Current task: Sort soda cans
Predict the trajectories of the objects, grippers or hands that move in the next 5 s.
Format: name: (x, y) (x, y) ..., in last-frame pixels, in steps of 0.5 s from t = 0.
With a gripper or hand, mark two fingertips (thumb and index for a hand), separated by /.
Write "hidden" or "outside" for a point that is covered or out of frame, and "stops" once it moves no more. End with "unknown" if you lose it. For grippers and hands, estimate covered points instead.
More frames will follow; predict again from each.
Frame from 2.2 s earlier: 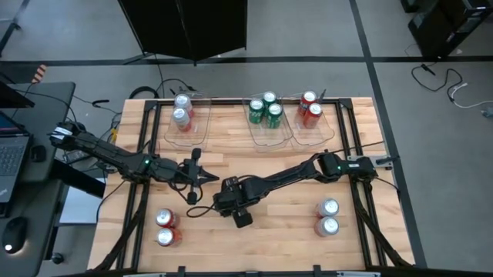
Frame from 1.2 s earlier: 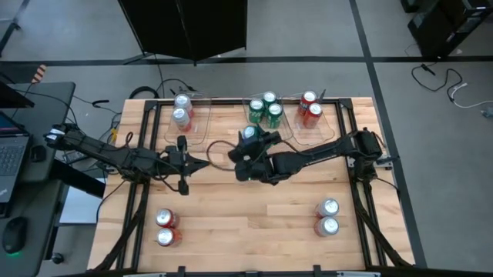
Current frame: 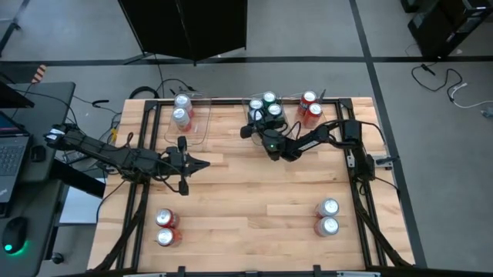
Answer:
robot's left gripper: (210, 163)/(210, 164) (210, 163)/(210, 164) (210, 164)/(210, 164) (210, 165)/(210, 165) (210, 165)/(210, 165) (209, 166)/(209, 166) (207, 176)/(207, 176) (186, 197)/(186, 197) (173, 206)/(173, 207) (172, 216)/(172, 218) (162, 223)/(169, 234)
robot's right gripper: (250, 112)/(262, 110) (249, 113)/(264, 109) (249, 106)/(266, 100) (260, 122)/(262, 120) (259, 125)/(260, 124) (253, 127)/(257, 123) (263, 170)/(267, 160) (261, 180)/(265, 170) stops

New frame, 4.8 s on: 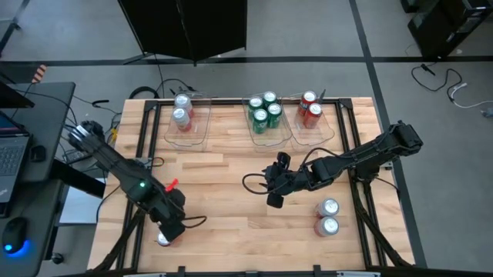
red soda can: hidden (167, 219) (167, 219) (167, 219) (169, 217) (196, 198) (230, 183) (248, 173) (258, 167) (260, 166) (263, 163)
robot's left gripper: (165, 221)/(171, 229) (157, 218)/(166, 232) (161, 208)/(170, 225) (159, 208)/(169, 224) (166, 207)/(173, 220) (195, 189)/(201, 201) (224, 167)/(227, 180) (247, 154)/(247, 167) (254, 155)/(253, 168) (255, 152)/(253, 170) (258, 147)/(256, 163)
robot's right gripper: (260, 184)/(263, 173) (260, 184)/(263, 173) (260, 185)/(263, 174) (260, 186)/(263, 174) (260, 186)/(263, 174) (269, 180)/(272, 168) (276, 172)/(279, 161) (284, 155)/(289, 145) (288, 145)/(293, 134) stops

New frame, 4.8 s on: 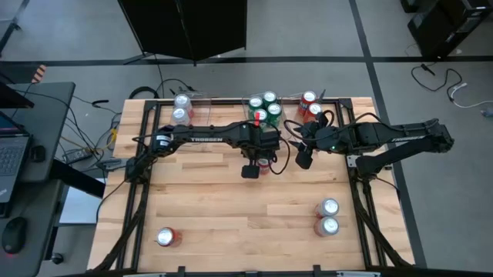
red soda can: (263, 165) (263, 161) (263, 160) (263, 160) (263, 160) (263, 160) (264, 160) (265, 160) (266, 159) (272, 157) (286, 159)
robot's left gripper: (257, 149)/(255, 168) (256, 147)/(255, 155) (254, 152)/(254, 153) (238, 147)/(238, 148) (220, 147)/(220, 148) (218, 149)/(218, 150) stops
robot's right gripper: (288, 142)/(293, 132) (294, 140)/(299, 130) (291, 145)/(295, 134) (272, 152)/(274, 141) (266, 165)/(265, 149) (265, 165)/(263, 148) (264, 163)/(263, 150) (265, 165)/(264, 152) (268, 163)/(266, 152) (270, 149)/(269, 137) (279, 111)/(279, 103)

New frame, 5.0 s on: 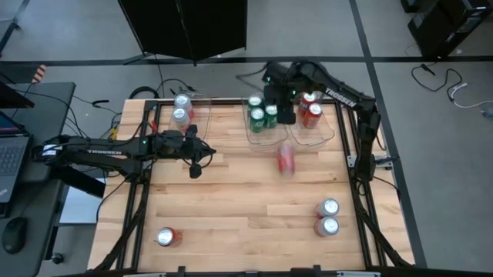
red soda can: (286, 159) (307, 169) (328, 179) (340, 185) (338, 185) (338, 185) (329, 182) (313, 179) (295, 177) (275, 171) (262, 166)
robot's left gripper: (216, 151)/(216, 152) (216, 151)/(216, 152) (216, 153)/(216, 153) (215, 154)/(215, 155) (215, 154)/(215, 155) (214, 155)/(214, 156) (213, 156)/(213, 156) (213, 156)/(213, 157) (213, 158)/(213, 158) stops
robot's right gripper: (279, 111)/(279, 103) (274, 123)/(274, 116) (272, 151)/(278, 141) (301, 161)/(303, 158) (332, 172)/(332, 172) (342, 178)/(342, 178) (306, 169)/(306, 169) (306, 166)/(306, 165) (307, 174)/(307, 174) (266, 180)/(270, 177) (261, 184)/(262, 183)

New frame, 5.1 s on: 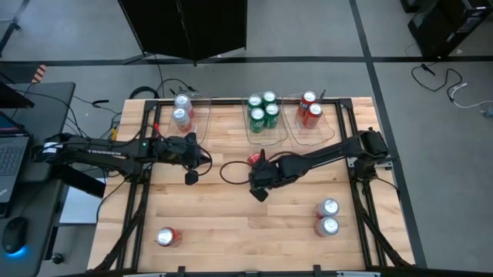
red soda can: (260, 165) (262, 165) (263, 164) (273, 167) (283, 170) (298, 177) (307, 183) (308, 183) (304, 179) (301, 175) (302, 175)
robot's right gripper: (265, 180)/(266, 179) (262, 182)/(272, 173) (263, 180)/(278, 169) (265, 176)/(274, 169) (283, 180)/(290, 170) (302, 188)/(309, 179) (311, 190)/(319, 182) (307, 188)/(316, 179) (296, 180)/(305, 167) stops

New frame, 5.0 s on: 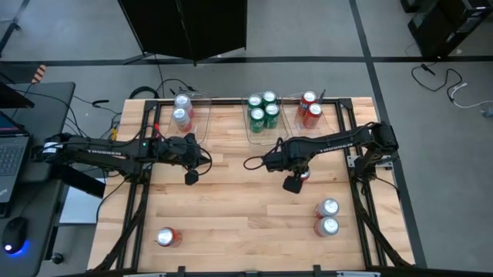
red soda can: (302, 175) (300, 175) (280, 131) (285, 111) (289, 99) (289, 102) stops
human hand: outside outside outside outside (327, 265)/(331, 250) (322, 259)/(324, 245) (319, 256)/(320, 242) (318, 252)/(320, 239) (313, 250)/(319, 239) outside outside
robot's left gripper: (211, 161)/(211, 161) (211, 161)/(211, 161) (211, 161)/(211, 161) (210, 161)/(210, 161) (209, 161)/(209, 162) (208, 162)/(208, 162) (208, 162)/(208, 163) (208, 162)/(208, 163) (208, 162)/(208, 163) (213, 163)/(213, 163) (200, 174)/(200, 174)
robot's right gripper: (297, 182)/(303, 167) (297, 180)/(300, 167) (284, 136)/(288, 122) (292, 106)/(291, 92) (297, 100)/(295, 87) (293, 104)/(291, 92) (294, 110)/(291, 98) (293, 110)/(291, 96) (290, 103)/(289, 88) (263, 110)/(265, 95) (229, 151)/(229, 150)

